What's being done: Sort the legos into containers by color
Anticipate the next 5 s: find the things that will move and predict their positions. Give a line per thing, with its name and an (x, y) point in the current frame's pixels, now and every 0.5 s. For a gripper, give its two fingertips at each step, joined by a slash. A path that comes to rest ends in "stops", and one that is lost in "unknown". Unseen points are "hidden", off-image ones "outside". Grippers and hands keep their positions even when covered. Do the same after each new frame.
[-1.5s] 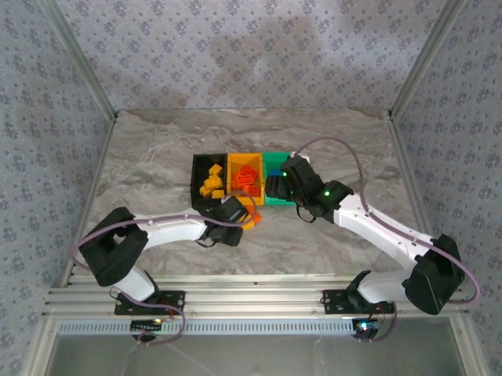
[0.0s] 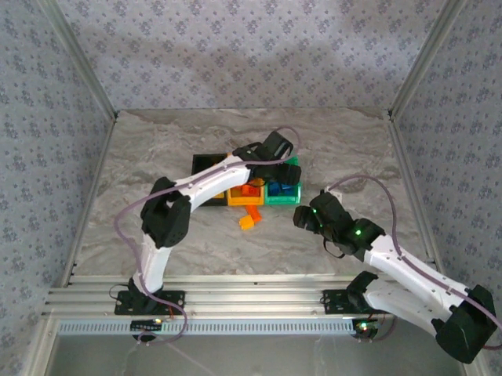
yellow lego brick: (246, 222) hidden hidden hidden hidden hidden hidden hidden hidden hidden (204, 171)
robot's left gripper: (273, 172)/(294, 176) (216, 197)/(243, 200) (180, 226)/(207, 223) (175, 226)/(202, 221) (172, 228)/(200, 223) (171, 228)/(198, 223) (170, 229)/(197, 223) (169, 230)/(196, 224) (170, 235)/(197, 228) stops
robot's right gripper: (300, 213)/(323, 219) (258, 222)/(280, 220) (240, 220)/(258, 216) (227, 228)/(245, 222) (225, 221)/(243, 217) (221, 222)/(242, 216) (229, 226)/(246, 221) (228, 220)/(239, 217) (206, 174)/(217, 172) (198, 167)/(218, 164) (236, 208)/(258, 203)

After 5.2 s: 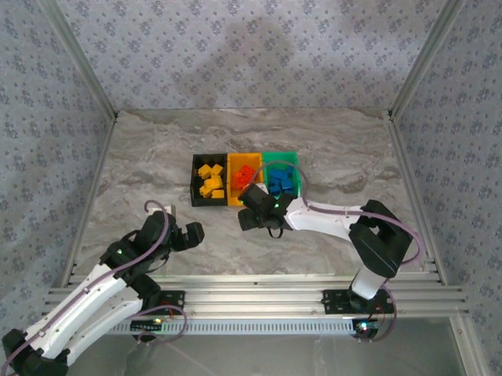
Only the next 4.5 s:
robot's left gripper: (173, 236)/(199, 229) (173, 235)/(199, 228) (174, 235)/(200, 227) (174, 234)/(200, 226) (170, 231)/(196, 222) (148, 193)/(176, 181) (127, 188)/(155, 180) (138, 183)/(165, 179) stops
robot's right gripper: (246, 219)/(267, 214) (249, 215)/(263, 211) (248, 230)/(255, 228) (237, 177)/(245, 176) (237, 168)/(258, 165) (262, 182)/(292, 180) (295, 187)/(325, 191) (319, 191)/(348, 199) (350, 186)/(379, 195) (341, 182)/(368, 186)

